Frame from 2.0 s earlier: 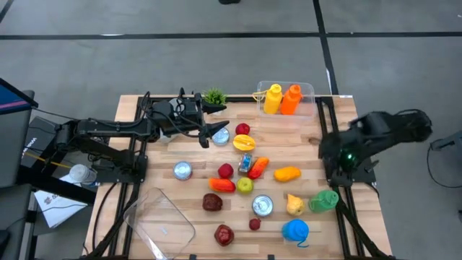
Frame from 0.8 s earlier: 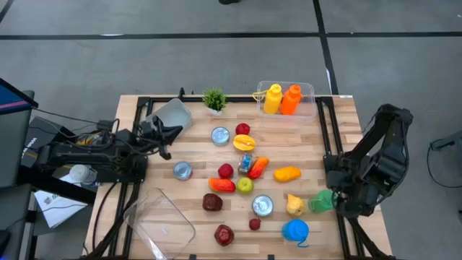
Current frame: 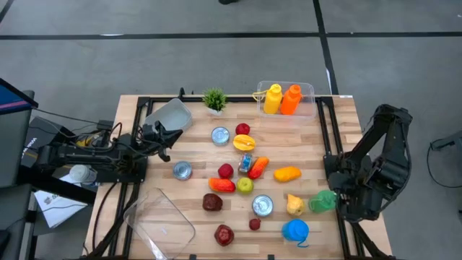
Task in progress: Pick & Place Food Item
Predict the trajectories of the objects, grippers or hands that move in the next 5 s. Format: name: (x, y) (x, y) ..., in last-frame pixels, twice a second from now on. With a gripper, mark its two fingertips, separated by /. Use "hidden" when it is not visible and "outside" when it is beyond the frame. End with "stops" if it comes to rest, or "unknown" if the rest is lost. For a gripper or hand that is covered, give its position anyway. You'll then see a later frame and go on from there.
robot's left gripper: (183, 131)/(183, 131) (183, 140)/(183, 140) (173, 136)/(173, 136) (178, 144)/(178, 144) stops
robot's right gripper: (335, 201)/(336, 185) (334, 201)/(335, 185) (333, 202)/(334, 186) (334, 199)/(334, 189) (333, 201)/(334, 189) (333, 201)/(334, 189) (333, 204)/(333, 192) stops

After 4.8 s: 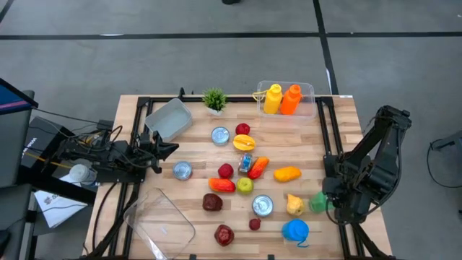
green squeeze bottle: (323, 201) (323, 201) (323, 201) (323, 201) (323, 200) (321, 199) (297, 172) (288, 112) (286, 89) (298, 90) (296, 101)
yellow pear: (295, 205) (295, 205) (295, 205) (295, 205) (295, 205) (295, 205) (282, 208) (289, 205) (293, 199) stops
robot's right gripper: (330, 200)/(331, 192) (333, 199)/(333, 190) (333, 200)/(334, 187) (334, 197)/(334, 191) (334, 194)/(334, 193) (332, 193)/(332, 192) (313, 163)/(313, 161) (303, 105)/(303, 104) (297, 84)/(297, 83) (315, 87)/(316, 86) (305, 93)/(305, 93)

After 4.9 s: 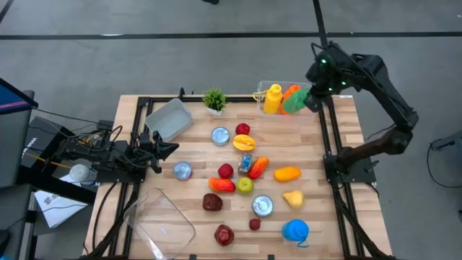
green squeeze bottle: (297, 100) (292, 102) (288, 103) (284, 104) (282, 109) (276, 112) stops
robot's right gripper: (308, 94)/(308, 93) (294, 94)/(295, 93) (288, 94)/(288, 94) (287, 92)/(288, 92) (284, 99)/(285, 99) (280, 100)/(280, 99) (279, 101)/(281, 99) (279, 101)/(282, 95) (289, 112)/(292, 104) (321, 178)/(322, 168) (315, 214)/(312, 200)

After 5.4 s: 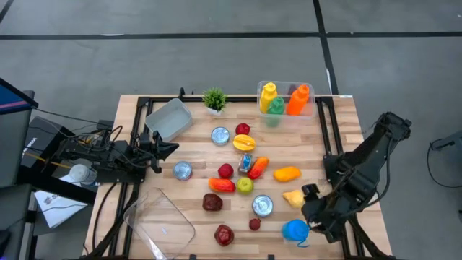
blue squeeze bottle: (295, 230) (295, 230) (295, 230) (295, 229) (292, 218) (287, 193) (283, 127) (295, 107) (300, 98) (298, 105) (297, 110)
robot's right gripper: (311, 230)/(304, 215) (308, 235)/(301, 221) (305, 235)/(298, 223) (302, 230)/(299, 225) (301, 226)/(299, 222) (296, 184)/(296, 181) (303, 114)/(305, 111) (313, 86)/(316, 85) (300, 88)/(303, 86) (301, 91)/(304, 89) (297, 96)/(300, 94)

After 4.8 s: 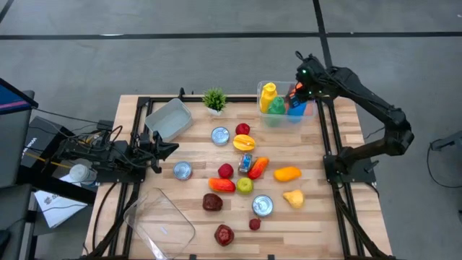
robot's left gripper: (179, 145)/(179, 145) (179, 145)/(179, 145) (179, 145)/(179, 145) (179, 145)/(179, 145) (179, 145)/(179, 145) (179, 145)/(179, 145) (165, 130)/(165, 130) (154, 118)/(154, 118) (214, 111)/(214, 112) (238, 131)/(244, 141) (243, 146)/(252, 156)
robot's right gripper: (297, 95)/(300, 94) (297, 98)/(299, 97) (296, 100)/(299, 99) (294, 99)/(302, 96) (296, 82)/(304, 77) (295, 111)/(296, 102) (281, 150)/(280, 143) (275, 153)/(274, 147) (275, 152)/(274, 146) (288, 150)/(287, 144) (298, 149)/(296, 143)

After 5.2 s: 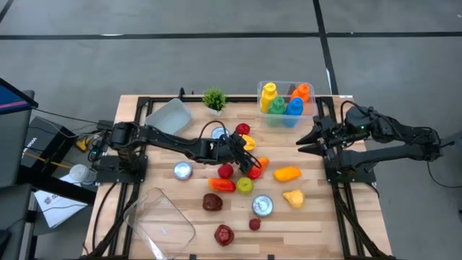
robot's left gripper: (243, 147)/(252, 156) (244, 152)/(253, 162) (240, 156)/(248, 164) (241, 158)/(246, 164) (200, 125)/(207, 131) (168, 115)/(175, 119) (169, 110)/(176, 114) (172, 115)/(178, 119) (176, 115)/(183, 120) (180, 113)/(190, 119) (182, 119)/(190, 125)

